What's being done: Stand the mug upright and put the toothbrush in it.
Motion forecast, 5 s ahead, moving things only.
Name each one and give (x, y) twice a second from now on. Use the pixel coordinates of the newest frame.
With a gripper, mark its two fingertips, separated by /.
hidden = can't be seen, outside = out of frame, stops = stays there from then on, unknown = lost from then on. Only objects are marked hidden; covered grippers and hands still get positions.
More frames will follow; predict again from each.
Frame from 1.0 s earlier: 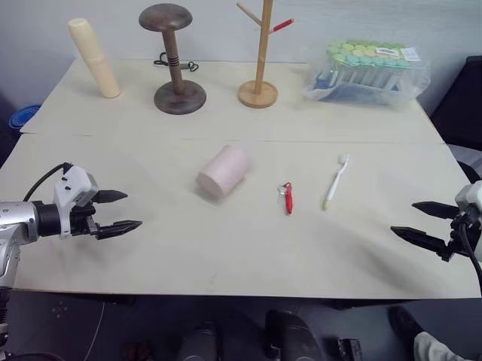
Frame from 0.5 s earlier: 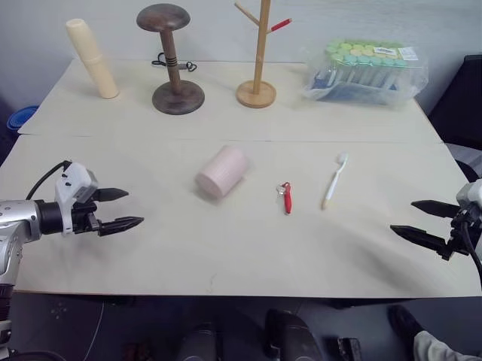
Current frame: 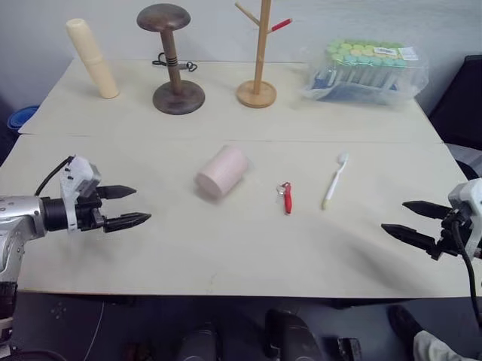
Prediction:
pink mug: (222, 171) (222, 171) (213, 172) (216, 172) (221, 171) (222, 171) (225, 171) (232, 174) (230, 173) (239, 146) (261, 167)
key with red carabiner: (286, 198) (286, 198) (279, 197) (326, 185) (399, 186) (407, 218) (413, 223) (418, 226) stops
left gripper: (137, 191)/(151, 215) (211, 178)/(212, 216) (216, 168)/(216, 207) (226, 165)/(227, 202) (255, 161)/(256, 198) (253, 154)/(250, 183) (199, 139)/(191, 144) (221, 162)/(216, 167) (221, 168)/(215, 175) (229, 145)/(224, 156) (245, 158)/(247, 165)
right gripper: (381, 225)/(401, 204) (276, 189)/(304, 181) (272, 189)/(288, 185) (318, 174)/(325, 171) (392, 175)/(398, 172) (382, 207)/(391, 197) (328, 195)/(349, 164) (306, 211)/(319, 171) (310, 211)/(325, 174) (320, 202)/(341, 169) (329, 194)/(356, 168)

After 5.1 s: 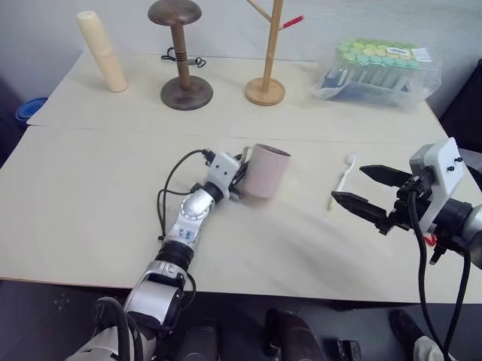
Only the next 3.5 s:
pink mug: (266, 171) (273, 183) (263, 183) (255, 184) (253, 184) (247, 184) (248, 184) (253, 184)
white toothbrush: (343, 182) (343, 182) (336, 181) (328, 180) (314, 164) (268, 110) (248, 135) (261, 177)
key with red carabiner: (418, 226) (418, 226) hidden hidden hidden (389, 206) (391, 207) (396, 209)
left gripper: (249, 160)/(252, 167) (223, 159)/(246, 183) (224, 154)/(232, 185) (233, 149)/(223, 190) (222, 141)/(218, 178) (195, 139)/(197, 171) (187, 132)/(192, 163) (176, 134)/(179, 166)
right gripper: (331, 193)/(359, 168) (330, 194)/(357, 171) (323, 184)/(345, 169) (319, 167)/(337, 163) (305, 154)/(314, 152) (258, 95)/(269, 93) (251, 119)/(264, 112) (330, 190)/(339, 162)

